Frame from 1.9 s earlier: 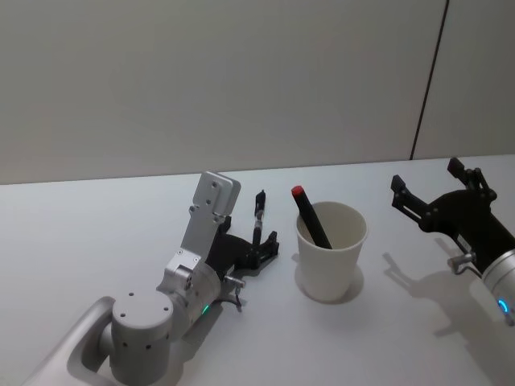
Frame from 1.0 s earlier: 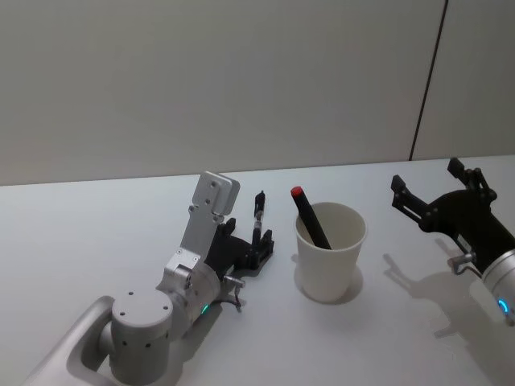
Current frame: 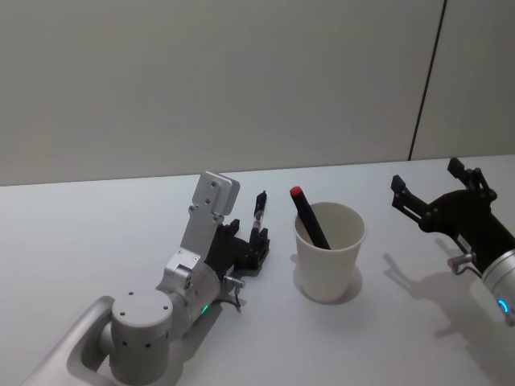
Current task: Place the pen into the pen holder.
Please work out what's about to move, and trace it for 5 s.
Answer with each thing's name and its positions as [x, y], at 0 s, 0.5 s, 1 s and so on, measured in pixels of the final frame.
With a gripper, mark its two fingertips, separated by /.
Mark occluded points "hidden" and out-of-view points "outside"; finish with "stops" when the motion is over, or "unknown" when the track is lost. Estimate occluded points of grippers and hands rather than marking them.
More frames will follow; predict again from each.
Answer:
black and silver pen: [257, 224] [256, 224] [255, 224] [254, 224] [254, 224] [254, 224] [254, 216] [254, 176] [253, 118] [263, 60] [275, 21]
robot's left gripper: [236, 229]/[260, 238] [238, 230]/[258, 238] [240, 232]/[255, 237] [242, 233]/[253, 237] [243, 234]/[251, 236] [243, 234]/[250, 236] [244, 230]/[251, 232] [245, 186]/[253, 188] [238, 124]/[246, 126] [247, 64]/[257, 67] [263, 37]/[273, 40]
robot's right gripper: [396, 178]/[450, 161] [396, 178]/[450, 161] [396, 178]/[450, 161] [396, 178]/[450, 161] [396, 178]/[450, 161] [396, 178]/[450, 161] [396, 178]/[450, 161] [396, 178]/[450, 161] [396, 178]/[450, 161] [393, 169]/[448, 152] [383, 118]/[436, 101]

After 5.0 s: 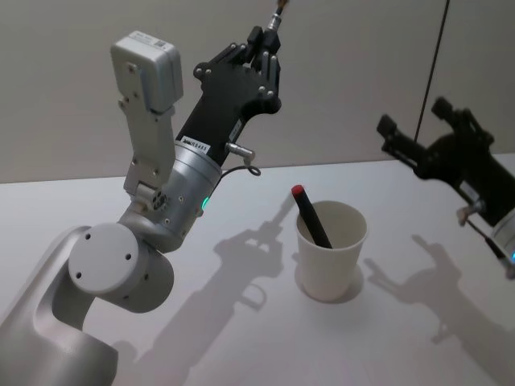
black and silver pen: [275, 21] [284, 35] [290, 35] [289, 33] stops
robot's left gripper: [263, 37]/[273, 40] [271, 50]/[280, 54] [276, 51]/[286, 54] [276, 48]/[286, 51] stops
robot's right gripper: [383, 118]/[436, 101] [375, 104]/[424, 89] [371, 120]/[412, 117] [366, 109]/[397, 118] [333, 67]/[351, 88] [293, 10]/[304, 37] outside/[310, 10] outside outside/[319, 1] outside/[315, 8] outside/[312, 11]

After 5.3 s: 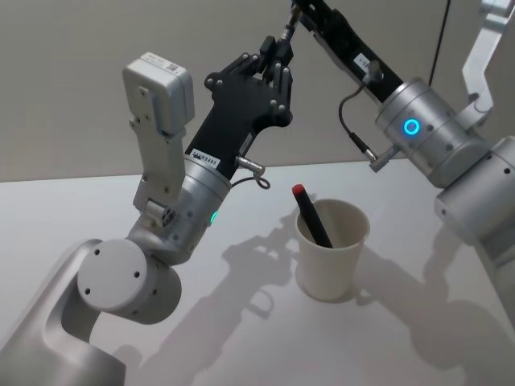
black and silver pen: [289, 30] [289, 30] [289, 30] [289, 30] [289, 29] [289, 29] [294, 24] [331, 5] [401, 5] [421, 34] [402, 64]
robot's left gripper: [275, 46]/[285, 50] [275, 46]/[285, 50] [275, 46]/[285, 50] [275, 46]/[285, 50] [275, 46]/[285, 50] [275, 46]/[285, 50] [266, 40]/[298, 51] [253, 35]/[312, 56] [225, 25]/[290, 47] outside/[224, 9] outside
robot's right gripper: outside/[308, 10] outside/[299, 7] outside/[295, 5] outside outside outside outside outside outside outside [390, 31]/[397, 32]

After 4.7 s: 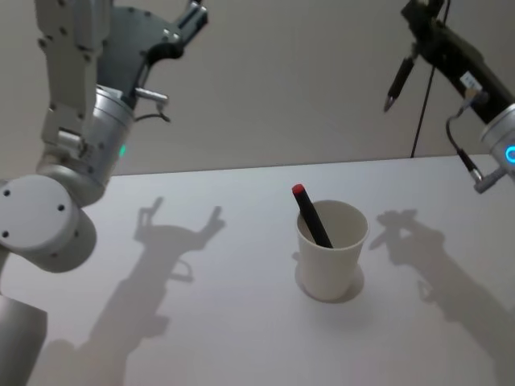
black and silver pen: [415, 50] [393, 73] [350, 111] [310, 151] [304, 165] [315, 166] [315, 206] [316, 230] stops
black marker with red end: [319, 234] [319, 234] [319, 234] [319, 234] [319, 234] [321, 235] [332, 242] [331, 245] [325, 246] stops
robot's left gripper: outside outside [172, 28]/[236, 45] [189, 44]/[251, 60] [194, 49]/[256, 65] [196, 50]/[257, 66] [196, 50]/[257, 66] [196, 50]/[257, 66] [196, 50]/[257, 66] [196, 50]/[257, 66] [202, 69]/[262, 88]
robot's right gripper: [409, 8]/[415, 10] [375, 46]/[382, 46] [332, 86]/[340, 83] [282, 135]/[290, 130] [280, 144]/[287, 138] [290, 138]/[298, 132] [286, 143]/[299, 133] [273, 152]/[309, 125] [302, 135]/[357, 98] [377, 113]/[438, 85] [414, 111]/[478, 88]

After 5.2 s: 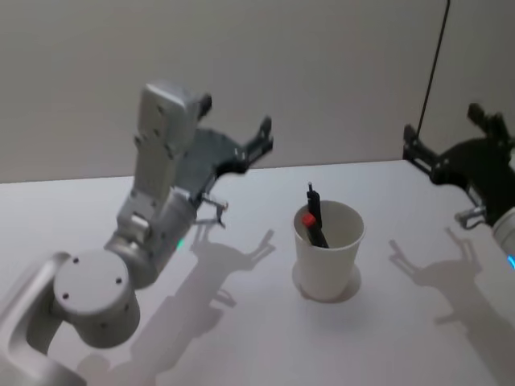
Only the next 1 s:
robot's left gripper: [210, 104]/[266, 127] [213, 135]/[265, 162] [213, 135]/[265, 162]
robot's right gripper: [407, 132]/[468, 111] [397, 177]/[451, 160] [396, 178]/[450, 161]

